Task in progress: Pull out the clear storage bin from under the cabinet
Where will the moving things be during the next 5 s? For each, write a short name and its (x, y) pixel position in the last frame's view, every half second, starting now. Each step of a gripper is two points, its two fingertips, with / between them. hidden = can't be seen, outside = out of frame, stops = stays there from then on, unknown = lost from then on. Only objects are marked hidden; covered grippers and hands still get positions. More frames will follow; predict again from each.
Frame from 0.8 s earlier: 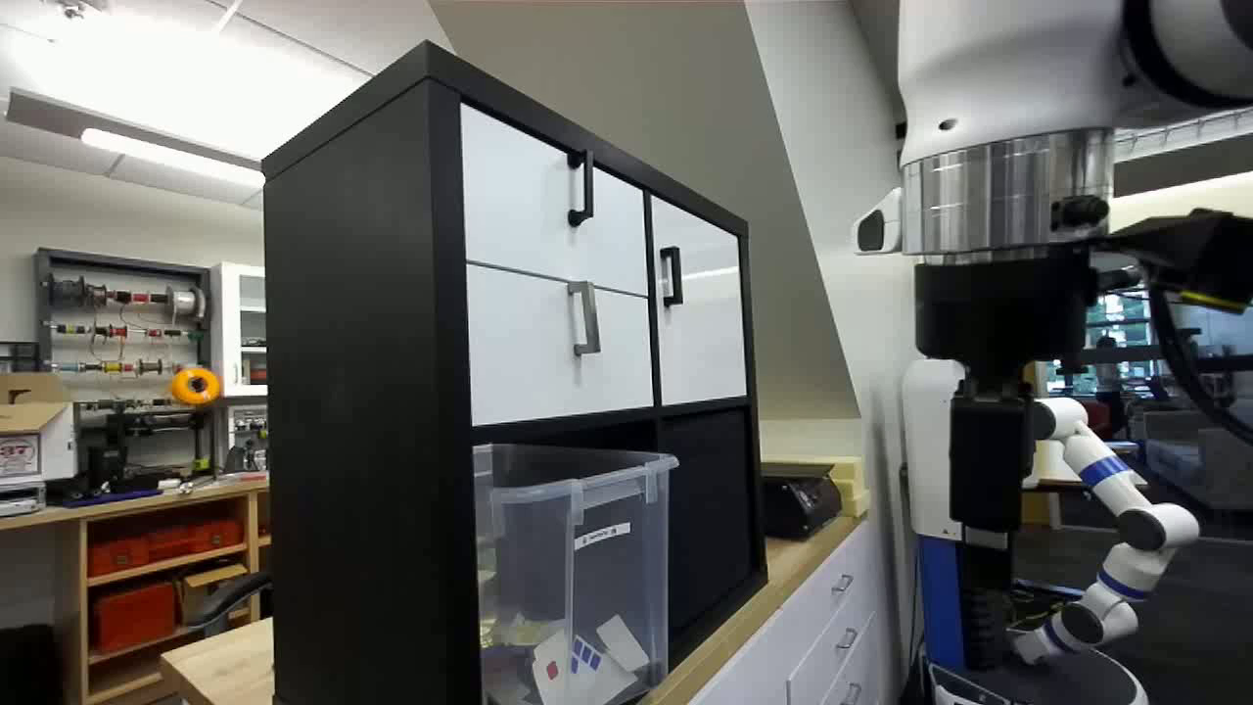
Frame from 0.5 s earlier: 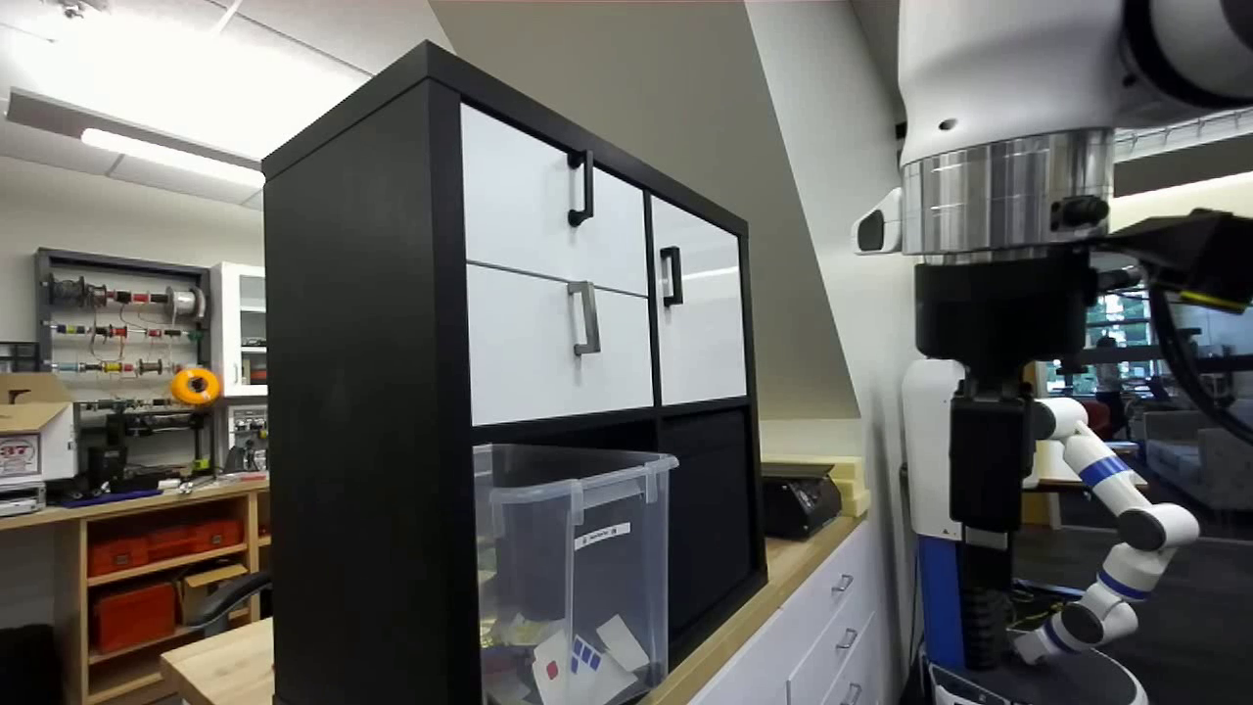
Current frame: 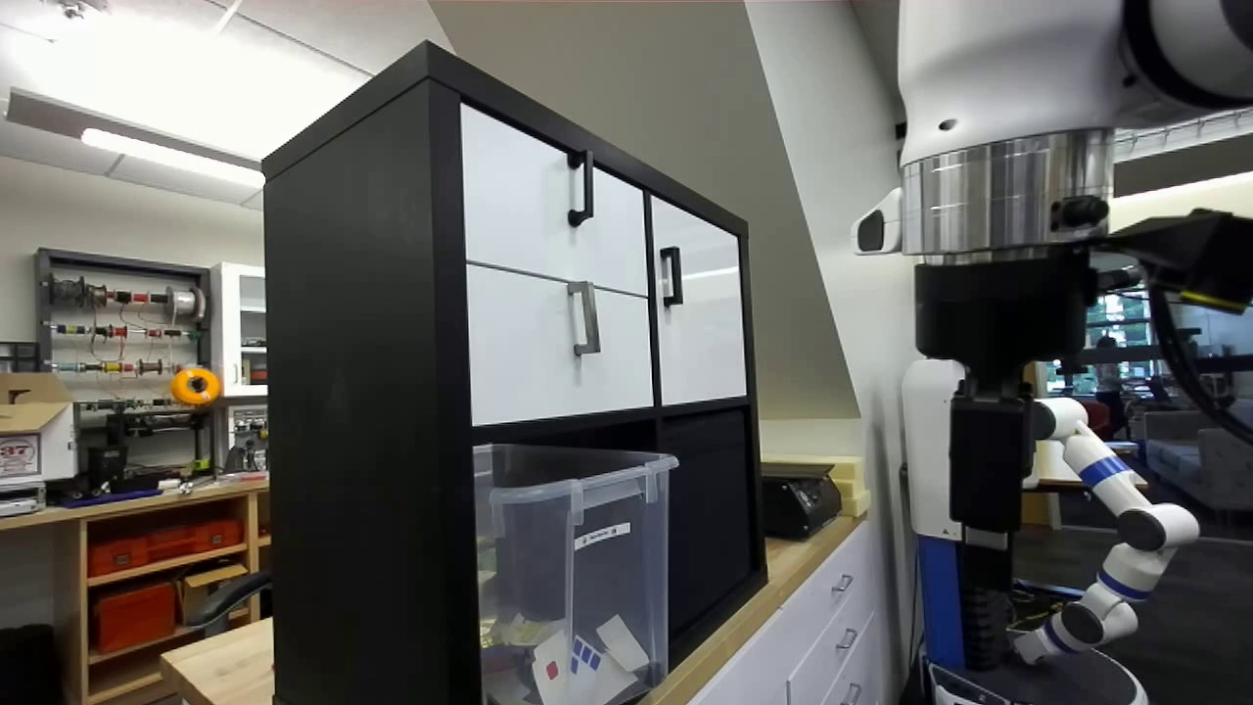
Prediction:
gripper: (990, 508)/(983, 579) (988, 506)/(979, 573) (938, 494)/(916, 536) (868, 518)/(846, 557) (784, 519)/(760, 556) (735, 515)/(705, 548) (733, 515)/(703, 548) (730, 518)/(699, 550) (696, 506)/(671, 538) (666, 476)/(655, 509) (641, 467)/(647, 506)

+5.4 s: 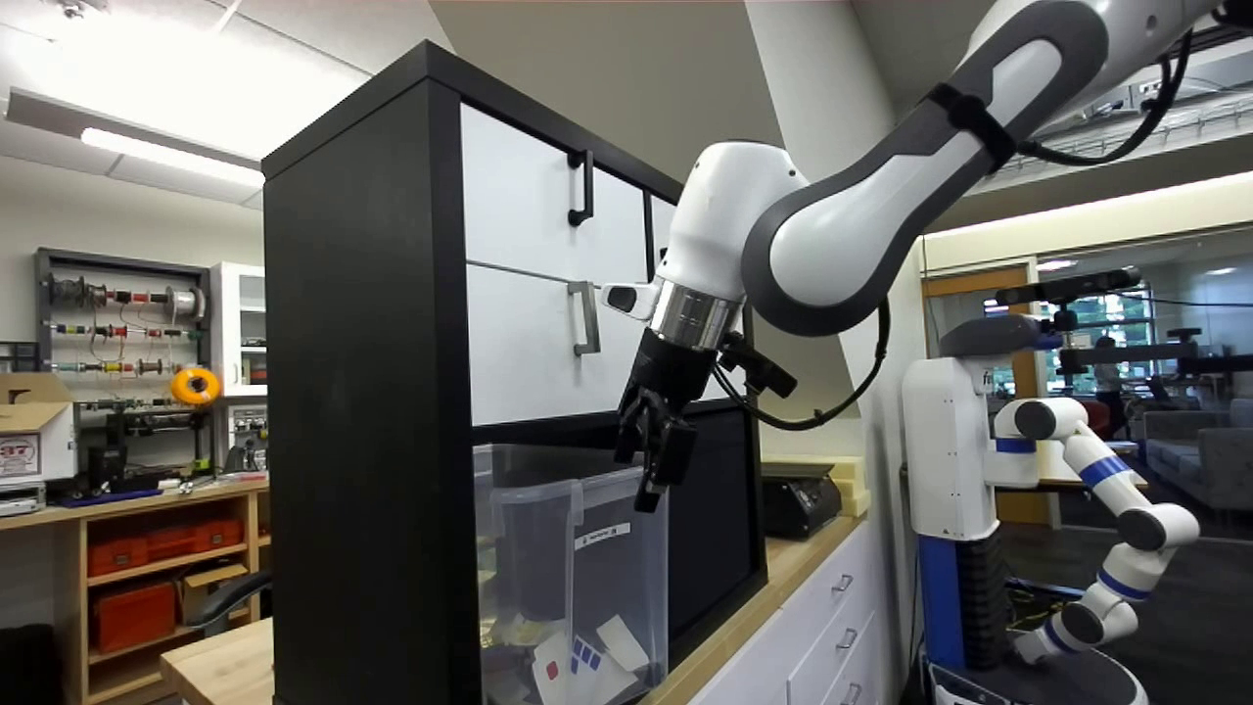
clear plastic storage bin: (548, 584) (548, 584) (548, 584) (548, 584) (548, 584) (556, 585) (566, 586) (591, 590) (617, 595) stops
gripper: (621, 462)/(641, 508) (601, 475)/(629, 526) (589, 466)/(618, 518) (566, 470)/(593, 523) (570, 497)/(585, 527) (574, 502)/(585, 522) (600, 503)/(613, 524) (651, 507)/(666, 528) (687, 511)/(706, 533) (694, 496)/(733, 543) (694, 484)/(737, 540)

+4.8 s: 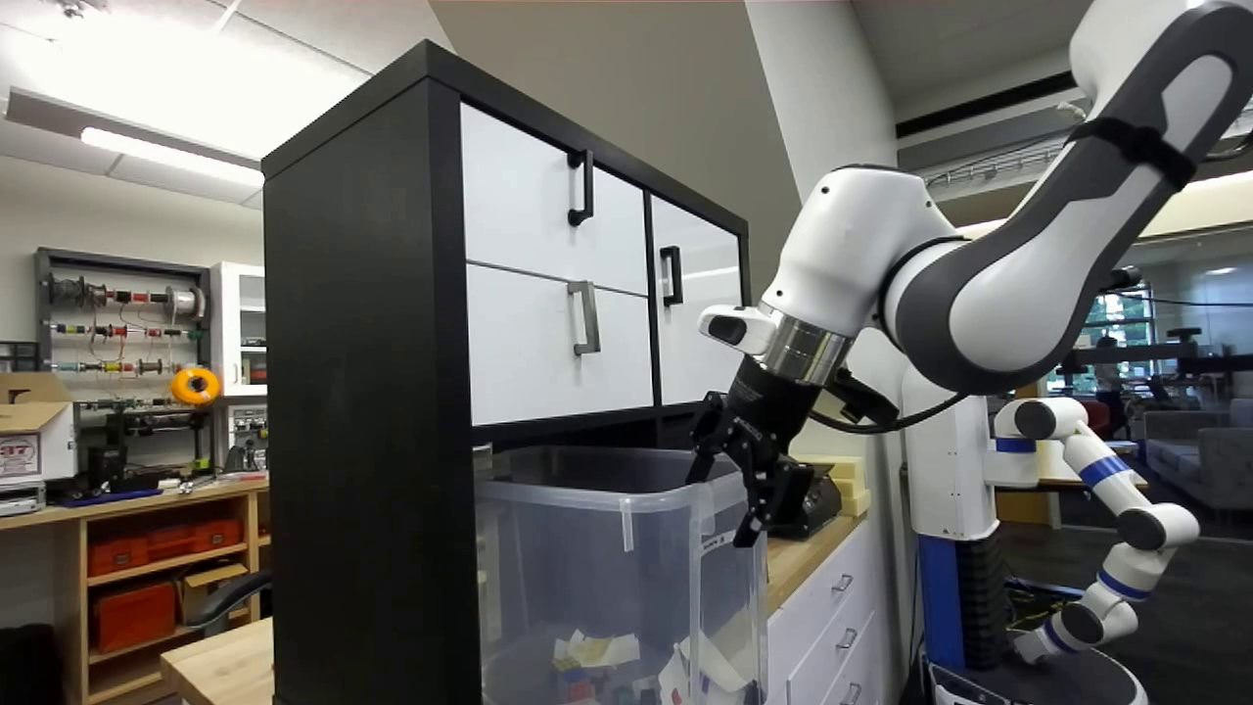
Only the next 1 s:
gripper: (694, 486)/(739, 543) (699, 474)/(737, 528) (707, 436)/(732, 477)

